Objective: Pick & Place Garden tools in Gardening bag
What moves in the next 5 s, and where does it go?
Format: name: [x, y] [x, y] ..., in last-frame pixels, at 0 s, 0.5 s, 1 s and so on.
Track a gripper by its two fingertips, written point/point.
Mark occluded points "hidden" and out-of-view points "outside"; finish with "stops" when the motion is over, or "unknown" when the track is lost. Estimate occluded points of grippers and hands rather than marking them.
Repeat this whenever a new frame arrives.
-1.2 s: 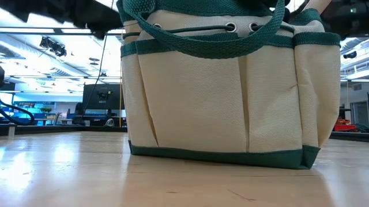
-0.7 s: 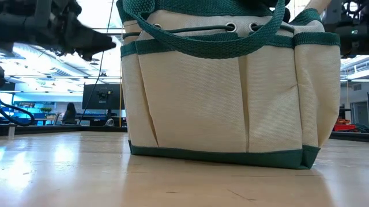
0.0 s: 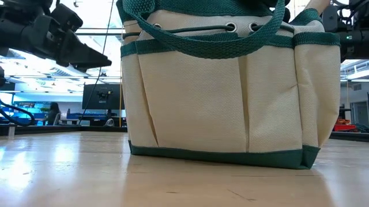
left gripper: [111, 62]/[111, 64] [110, 48]/[110, 51] [107, 47]/[107, 50] [107, 48]/[107, 51] [107, 48]/[107, 51] [103, 40]/[106, 45] [94, 22]/[103, 32] [62, 0]/[82, 0] [67, 0]/[85, 0] [72, 0]/[88, 1] [80, 0]/[91, 4]
right gripper: [263, 52]/[263, 55] [263, 54]/[263, 57] [263, 55]/[263, 58] [265, 49]/[264, 53] [269, 35]/[268, 42] [279, 21]/[272, 33] [298, 8]/[279, 25] [299, 7]/[280, 24] [300, 6]/[283, 25] [308, 35]/[299, 45] [301, 48]/[300, 52]

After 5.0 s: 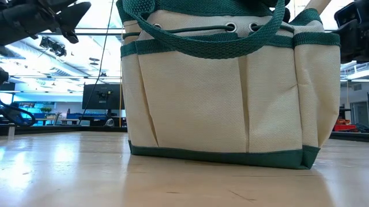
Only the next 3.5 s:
left gripper: [80, 0]/[91, 4] [87, 19]/[93, 23] [93, 38]/[95, 41] [96, 45]/[96, 48] stops

